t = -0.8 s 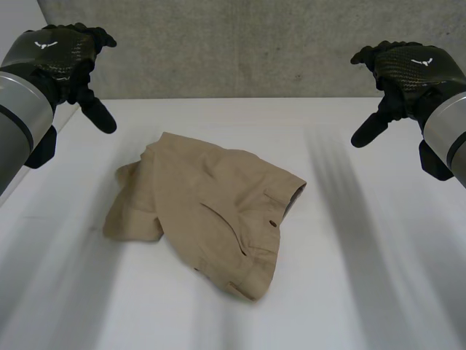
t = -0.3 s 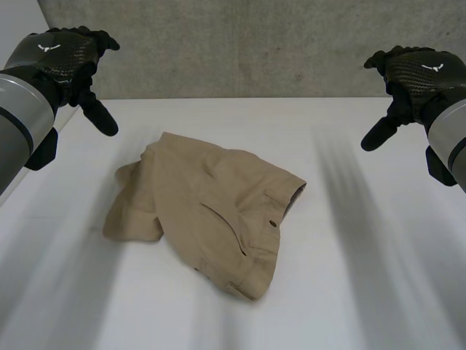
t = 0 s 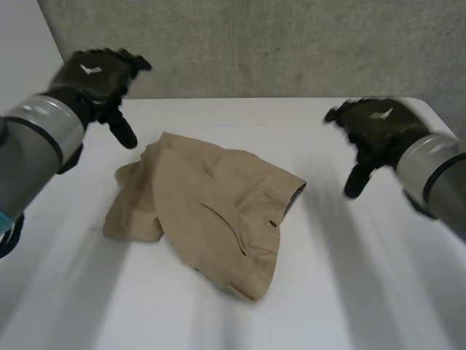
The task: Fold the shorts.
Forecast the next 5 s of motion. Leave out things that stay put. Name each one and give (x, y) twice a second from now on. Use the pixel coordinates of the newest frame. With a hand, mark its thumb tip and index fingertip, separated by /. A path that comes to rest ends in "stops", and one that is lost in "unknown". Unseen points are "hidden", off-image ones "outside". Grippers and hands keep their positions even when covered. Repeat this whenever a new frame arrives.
khaki shorts: (209, 206) (209, 206) (220, 180) (231, 154) (247, 167) (261, 207) (264, 135) (249, 118) (243, 202) (237, 234) (234, 238)
left robot hand: (132, 145)/(149, 69) (147, 183)/(170, 133) (148, 168)/(164, 132) (149, 152)/(157, 132) (144, 183)/(152, 166) (145, 220)/(158, 194) (136, 115)/(148, 96) (139, 127)/(147, 111) (141, 248)/(155, 225) (141, 257)/(168, 201) (194, 179)/(219, 135)
right robot hand: (350, 195)/(325, 120) (250, 280)/(235, 211) (273, 229)/(260, 179) (296, 178)/(284, 147) (326, 190)/(312, 170) (352, 232)/(336, 211) (366, 134)/(353, 111) (338, 134)/(328, 114) (333, 239)/(319, 222) (339, 270)/(323, 254) (333, 276)/(319, 260)

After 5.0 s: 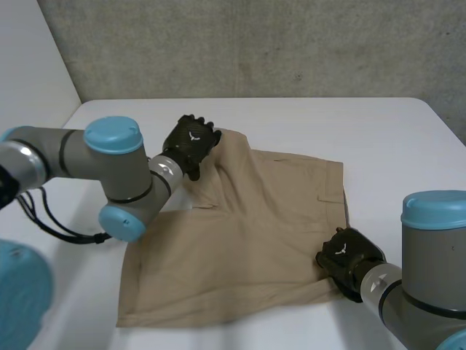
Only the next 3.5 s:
khaki shorts: (234, 238) (234, 238) (232, 238) (230, 238) (228, 238) (231, 234) (233, 230) (238, 222)
left robot hand: (194, 179)/(219, 135) (186, 173)/(198, 152) (176, 176)/(189, 155) (167, 180)/(180, 157) (157, 184)/(170, 160) (146, 223)/(163, 182) (135, 262)/(156, 204) (146, 284)/(163, 242)
right robot hand: (333, 276)/(319, 260) (334, 277)/(320, 261) (334, 279)/(319, 262) (333, 280)/(319, 264) (333, 281)/(319, 265) (332, 262)/(318, 243) (332, 242)/(317, 220) (331, 224)/(317, 202)

